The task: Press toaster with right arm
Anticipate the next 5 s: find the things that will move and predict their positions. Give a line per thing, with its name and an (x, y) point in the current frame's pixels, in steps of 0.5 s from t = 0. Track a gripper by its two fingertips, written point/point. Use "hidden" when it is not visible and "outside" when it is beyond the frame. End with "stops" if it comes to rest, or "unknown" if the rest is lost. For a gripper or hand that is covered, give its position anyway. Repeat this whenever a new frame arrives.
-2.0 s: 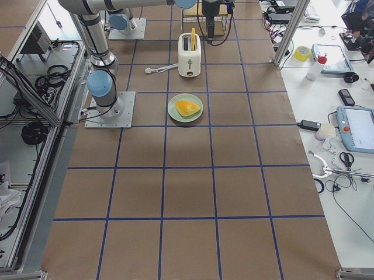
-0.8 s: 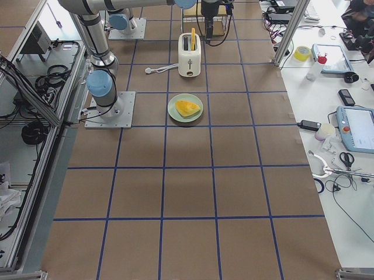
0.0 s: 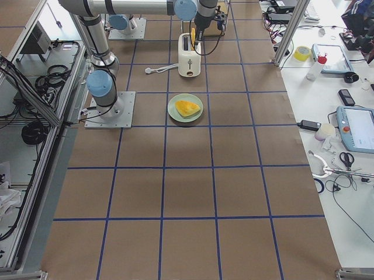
black robot gripper: (196, 45)/(197, 45) (195, 51)/(196, 50) (194, 56)/(195, 56) (193, 61)/(195, 61) (192, 63)/(194, 63) (191, 64)/(192, 64) (190, 66)/(191, 66) (190, 67)/(191, 67) (189, 69)/(191, 69) (193, 64)/(194, 64) (200, 55)/(200, 54)

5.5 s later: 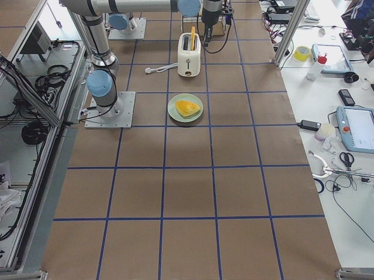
black robot gripper: (206, 46)/(206, 45) (213, 47)/(213, 46) (217, 49)/(217, 47) stops

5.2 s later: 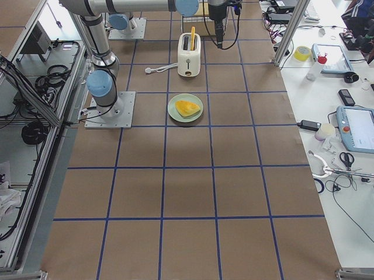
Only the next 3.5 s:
black robot gripper: (220, 48)/(220, 47) (220, 49)/(220, 48) (217, 50)/(217, 49) (214, 51)/(214, 50) (212, 51)/(212, 50) (212, 50)/(212, 48) (214, 52)/(214, 50) (214, 53)/(214, 52)

